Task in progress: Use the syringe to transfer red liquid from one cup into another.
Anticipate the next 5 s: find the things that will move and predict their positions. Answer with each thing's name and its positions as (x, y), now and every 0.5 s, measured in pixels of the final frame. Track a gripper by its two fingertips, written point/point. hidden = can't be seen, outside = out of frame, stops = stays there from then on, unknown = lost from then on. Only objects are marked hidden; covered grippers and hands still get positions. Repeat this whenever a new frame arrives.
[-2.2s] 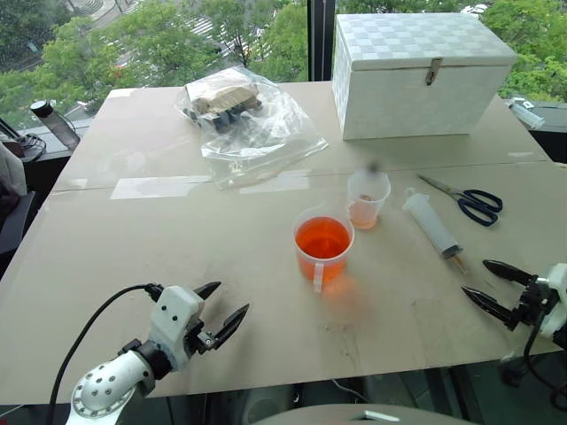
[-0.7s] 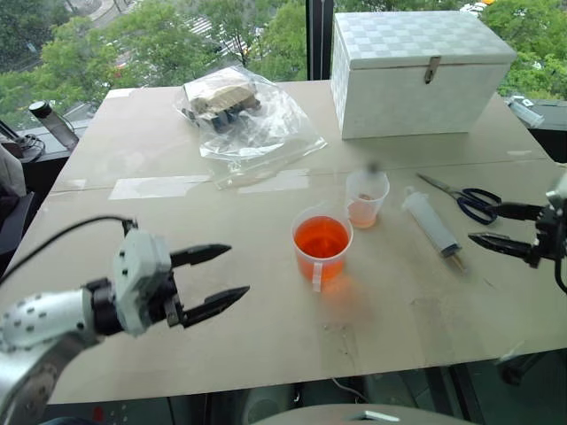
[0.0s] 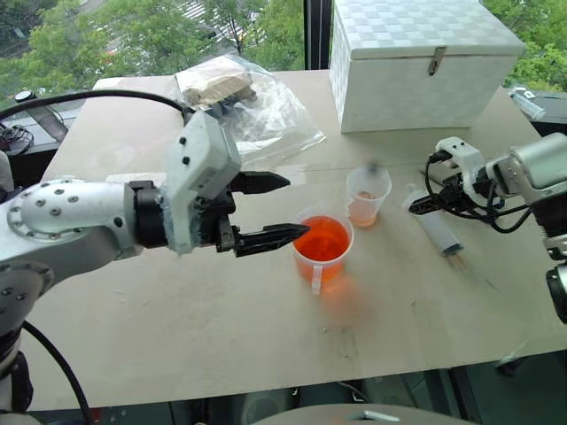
clear plastic syringe: (434, 224) (436, 223) (451, 211) (447, 176) (374, 177) (324, 180) (317, 184) (322, 183) (326, 183) (321, 186) (327, 175)
left gripper: (291, 182)/(311, 228) (305, 188)/(323, 235) (295, 160)/(317, 203) (270, 111)/(298, 149) (276, 88)/(301, 130) (296, 86)/(317, 131) (327, 113)/(338, 144) (341, 126)/(343, 134) (349, 123)/(351, 131) (339, 103)/(349, 125) (302, 79)/(321, 111)
right gripper: (416, 203)/(408, 210) (424, 197)/(407, 207) (437, 188)/(422, 195) (437, 148)/(422, 156) (374, 147)/(351, 163) (329, 149)/(302, 170) (321, 152)/(295, 176) (326, 152)/(300, 175) (329, 157)/(304, 178) (323, 165)/(299, 186) (331, 155)/(306, 174)

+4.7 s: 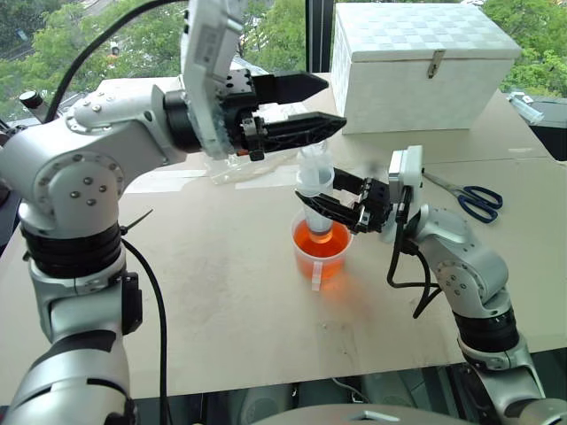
clear plastic syringe: (316, 187) (335, 167) (373, 97) (384, 109) (385, 118) (387, 124) (389, 129) (387, 132) (402, 98) (435, 186) (429, 219)
left gripper: (330, 84)/(347, 120) (284, 76)/(303, 104) (263, 48)/(283, 75) (331, 17)/(346, 44) (379, 40)/(389, 69) (405, 61)/(409, 74) (407, 74)/(409, 81) (405, 79)/(411, 100) (370, 16)/(383, 49) (259, 108)/(281, 139) (217, 207)/(243, 234)
right gripper: (319, 169)/(295, 190) (338, 146)/(313, 164) (383, 72)/(354, 82) (392, 87)/(368, 96) (392, 98)/(368, 108) (394, 103)/(369, 114) (396, 103)/(372, 115) (396, 105)/(372, 116) (417, 67)/(391, 73) (428, 157)/(412, 164) (432, 182)/(411, 197)

